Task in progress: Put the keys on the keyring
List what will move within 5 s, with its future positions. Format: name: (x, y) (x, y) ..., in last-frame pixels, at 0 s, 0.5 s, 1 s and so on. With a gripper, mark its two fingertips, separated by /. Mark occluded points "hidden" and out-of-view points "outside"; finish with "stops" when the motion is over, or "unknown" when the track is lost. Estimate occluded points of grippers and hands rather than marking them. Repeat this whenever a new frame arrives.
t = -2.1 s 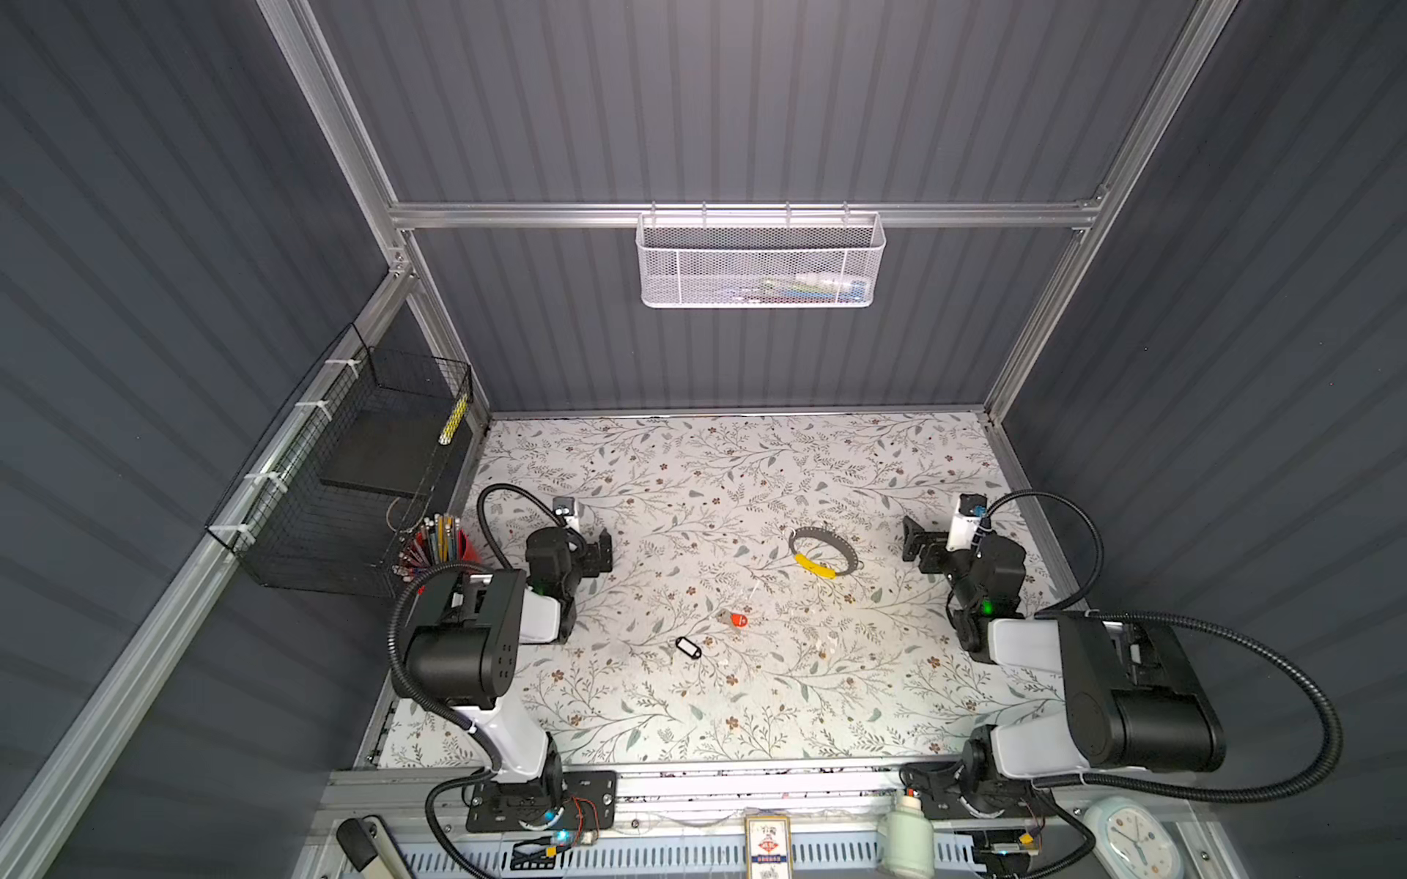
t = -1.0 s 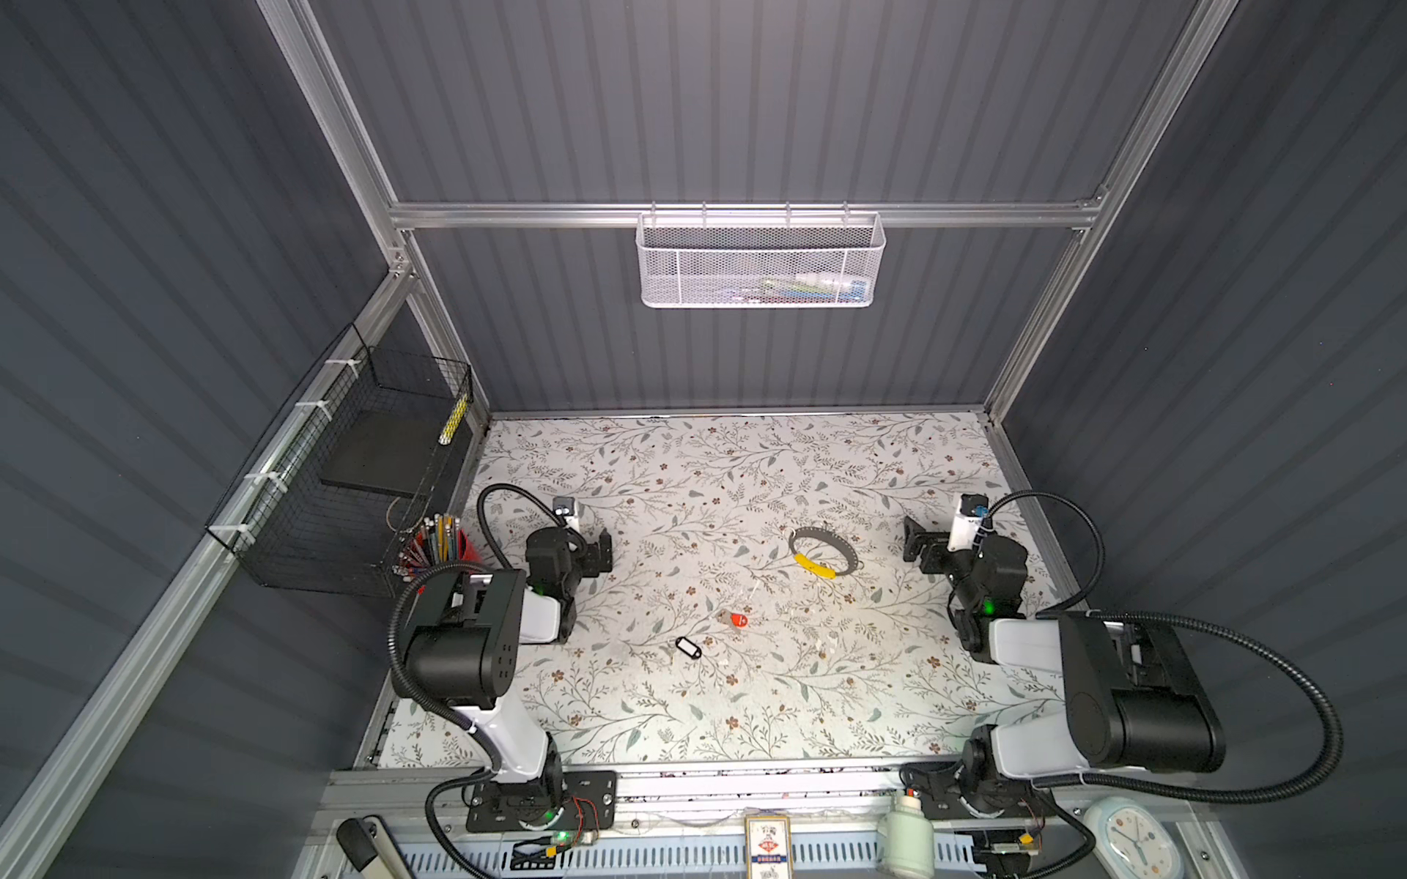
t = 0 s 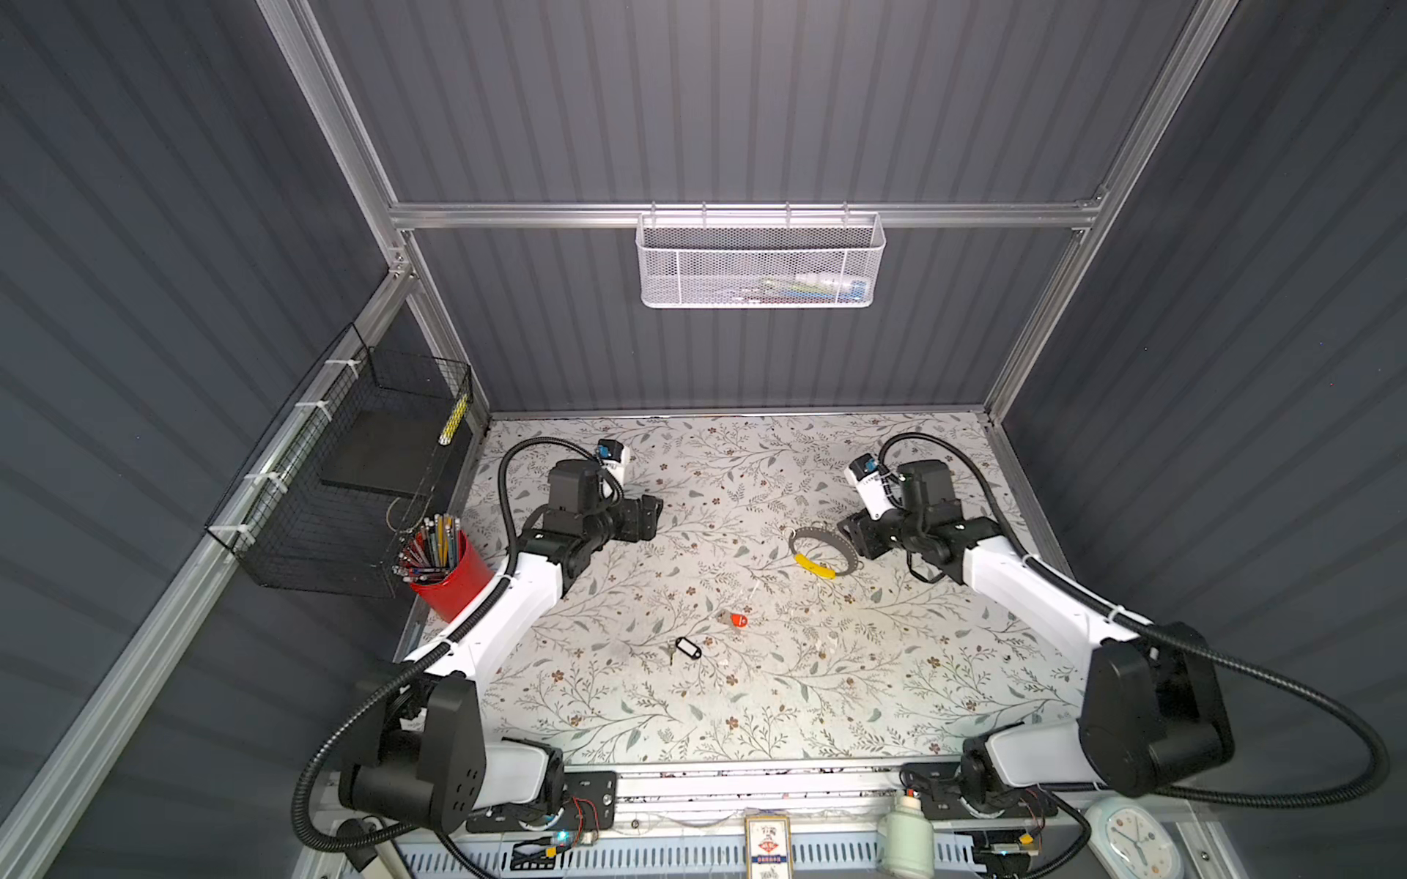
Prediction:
robot's left gripper: (616, 498)/(658, 503) (640, 508)/(670, 514) (652, 502)/(676, 507) (665, 504)/(686, 509) (670, 504)/(690, 509) (674, 503)/(693, 508) (676, 505)/(695, 510) (677, 505)/(696, 510) (677, 506)/(697, 511) (687, 496)/(703, 502) (716, 490)/(728, 504)
robot's right gripper: (841, 526)/(862, 515) (825, 524)/(839, 518) (819, 529)/(830, 525) (821, 522)/(828, 520) (831, 528)/(838, 526) (832, 533)/(837, 532) (832, 528)/(834, 528) (829, 529)/(834, 528) (830, 532)/(831, 532) (820, 503)/(821, 503) (795, 519)/(796, 518)

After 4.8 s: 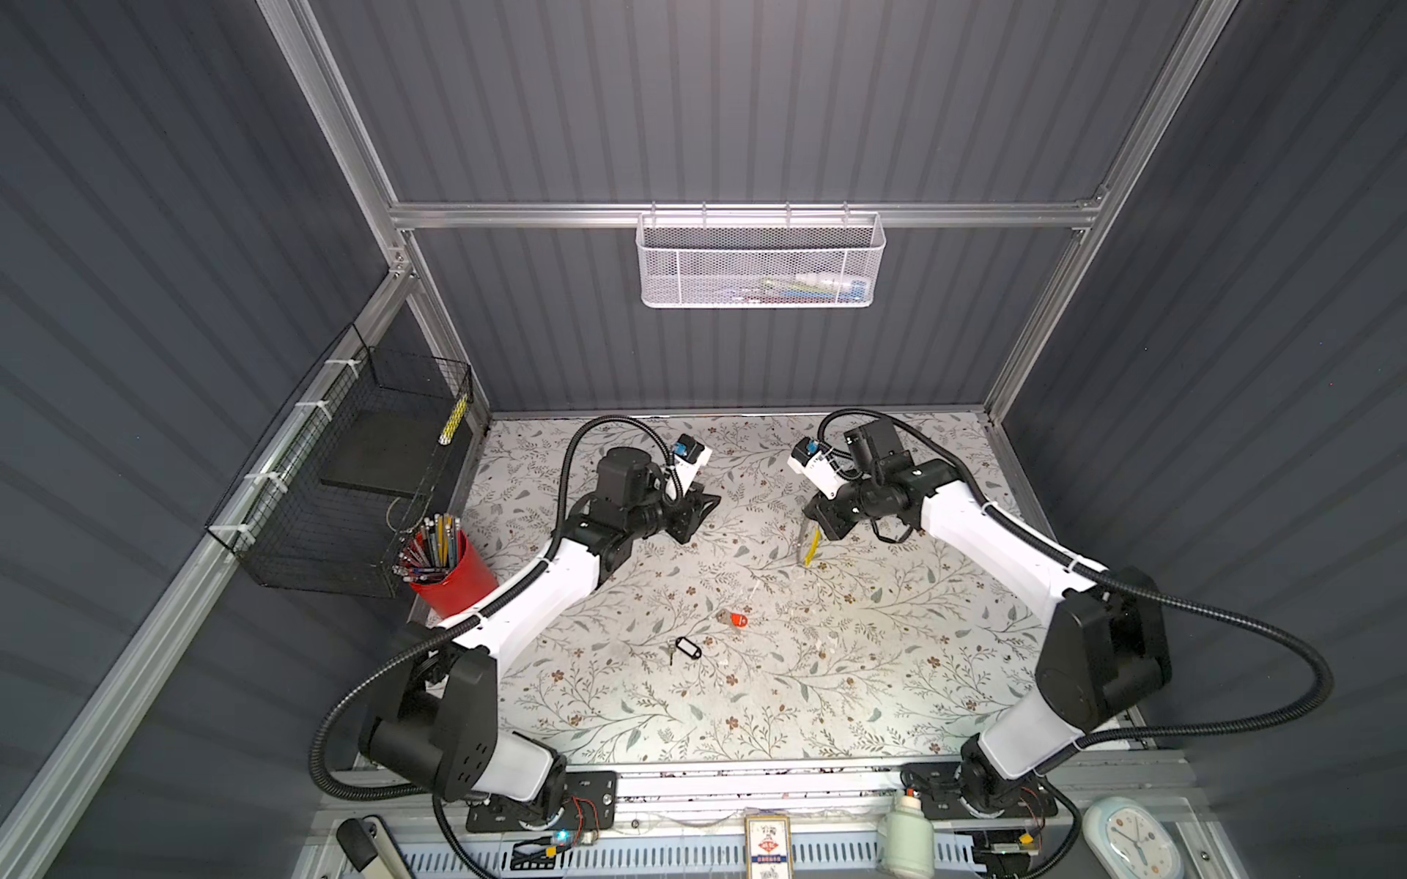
large metal keyring with yellow grip: (809, 538) (794, 563) (774, 568) (763, 574) (769, 579) (781, 582) (788, 581) stops
robot's left gripper: (705, 489)/(719, 500) (734, 504)/(743, 522) (759, 535)/(762, 548) (768, 536)/(769, 549) (774, 541)/(775, 552) (776, 548)/(776, 548) (781, 551)/(781, 551) (787, 545)/(787, 546) stops
robot's right gripper: (807, 513)/(807, 513) (788, 533)/(788, 532) (780, 542)/(780, 541) (778, 546)/(778, 545) (776, 547)/(776, 547) (778, 555)/(778, 540) (801, 561)/(803, 549) stops

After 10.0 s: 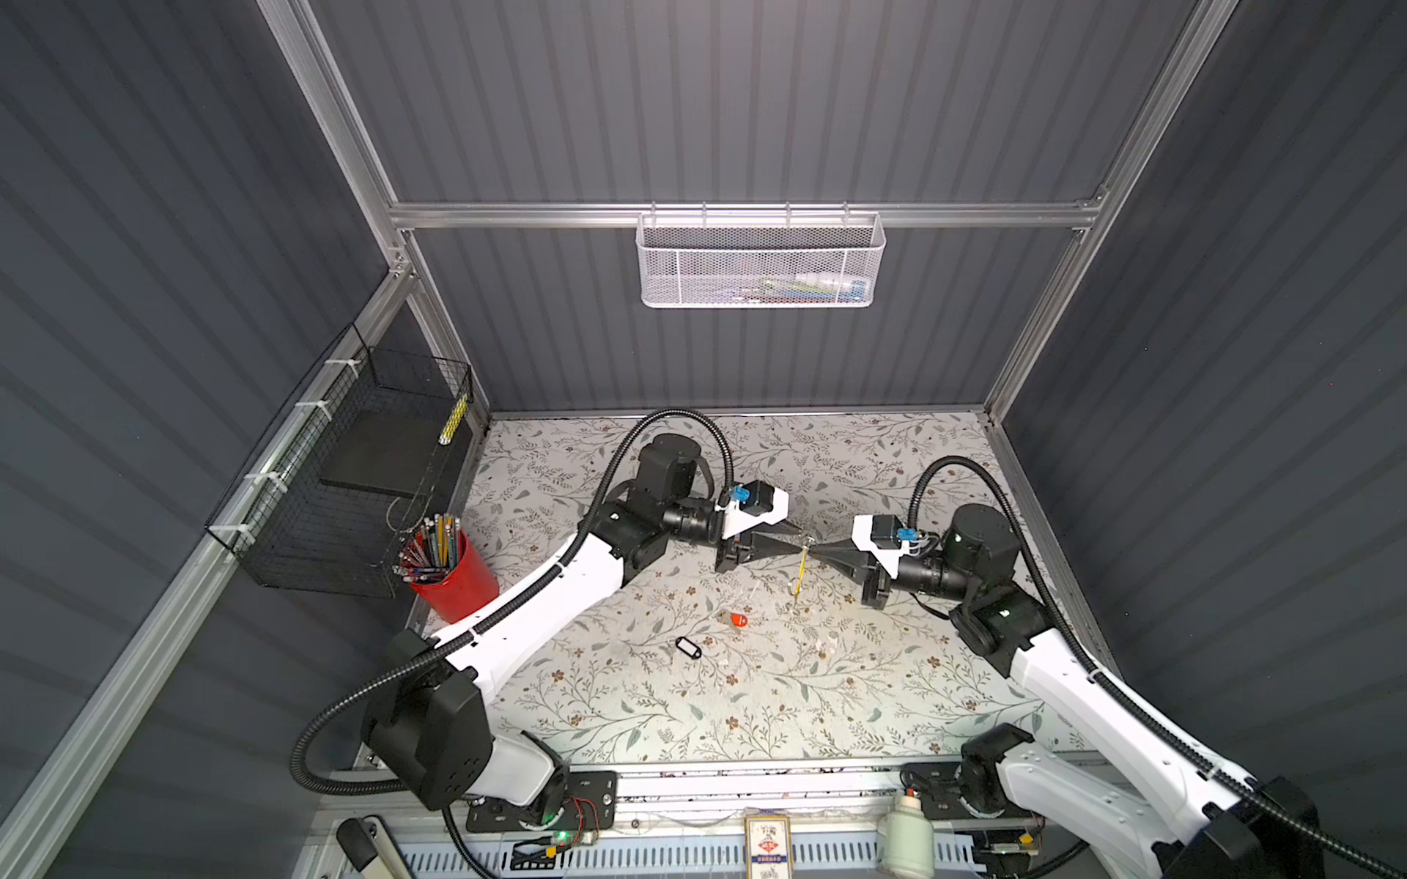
large metal keyring with yellow grip: (800, 578) (804, 578) (803, 577) (796, 575) (738, 562) (690, 542) (661, 527) stops
robot's left gripper: (801, 533)/(800, 549) (803, 540)/(803, 549) (804, 545)/(804, 548) (800, 545)/(800, 546) (744, 535)/(744, 535) (673, 521)/(673, 521) (647, 498)/(648, 499) stops
robot's right gripper: (810, 550)/(810, 550) (808, 549)/(808, 549) (808, 552)/(808, 551) (809, 557)/(813, 540) (803, 565)/(810, 549) (756, 607)/(757, 593) (738, 603)/(735, 592) (731, 612)/(728, 603) (728, 616)/(724, 606) stops

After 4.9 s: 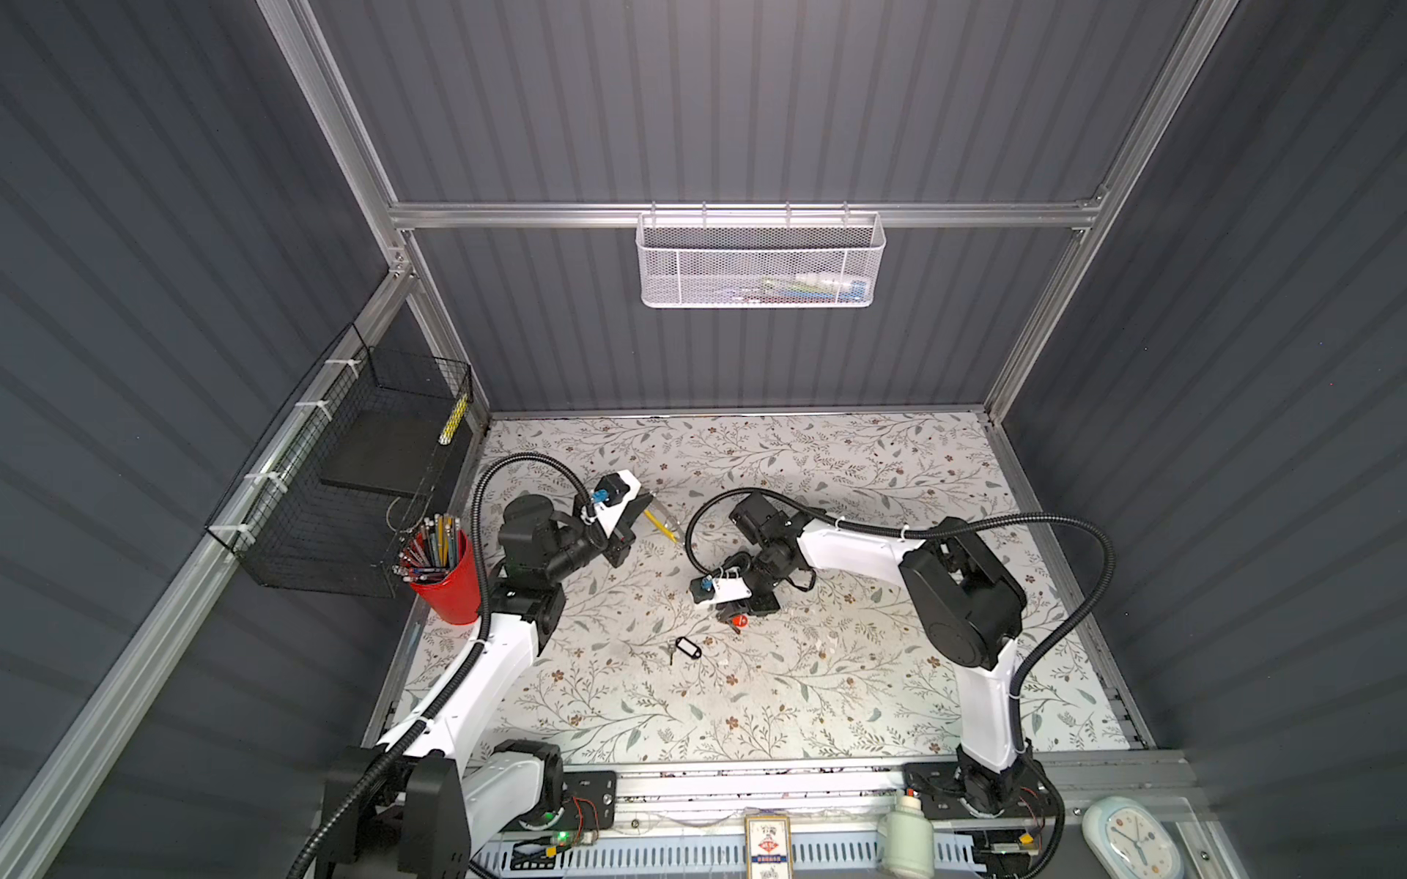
large metal keyring with yellow grip: (664, 525) (662, 527) (662, 527) (669, 530) (708, 546) (750, 563) (767, 565) (767, 549) (771, 554) (776, 560) (780, 567)
key with red head: (732, 617) (732, 617) (734, 617) (738, 612) (748, 585) (774, 563) (776, 545) stops
robot's left gripper: (650, 497)/(650, 497) (650, 498)/(650, 498) (651, 498)/(651, 498) (652, 499)/(652, 499) (678, 514)/(678, 514) (733, 531)/(733, 531) (756, 532)/(756, 533) (764, 528)/(764, 528) (766, 530)/(766, 530) (768, 532)/(768, 532) (777, 538)/(777, 539)
robot's right gripper: (723, 620)/(719, 611) (722, 620)/(719, 613) (721, 617)/(720, 615) (724, 618)/(724, 618) (752, 603)/(752, 603) (773, 551)/(773, 551) (782, 538)/(782, 538) stops

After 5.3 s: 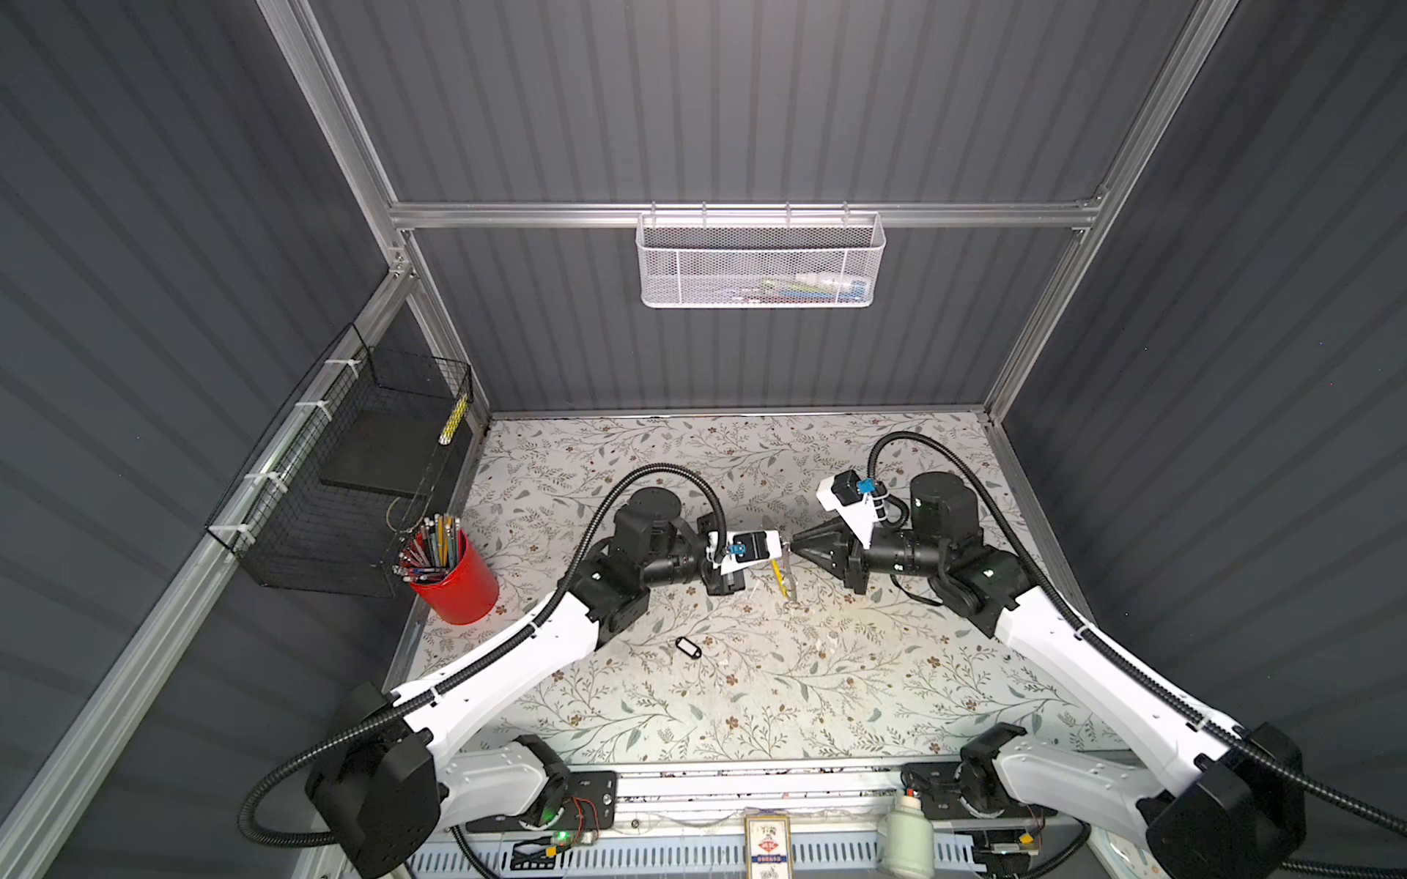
robot's left gripper: (781, 545)/(781, 545) (790, 550)/(790, 550) (795, 551)/(795, 552) (797, 550)/(797, 550) (796, 539)/(797, 554) (796, 519)/(797, 538) (801, 535)/(800, 553) (804, 544)/(804, 545) (807, 541)/(807, 541) (794, 521)/(794, 521) (797, 517)/(797, 518)
robot's right gripper: (792, 547)/(795, 539) (816, 548)/(820, 531) (809, 556)/(811, 540) (807, 552)/(808, 546) (807, 553)/(807, 552) (811, 549)/(811, 549) (808, 552)/(808, 552) (808, 549)/(808, 549) (821, 554)/(827, 539) (826, 538)/(833, 523) (816, 531)/(821, 517)

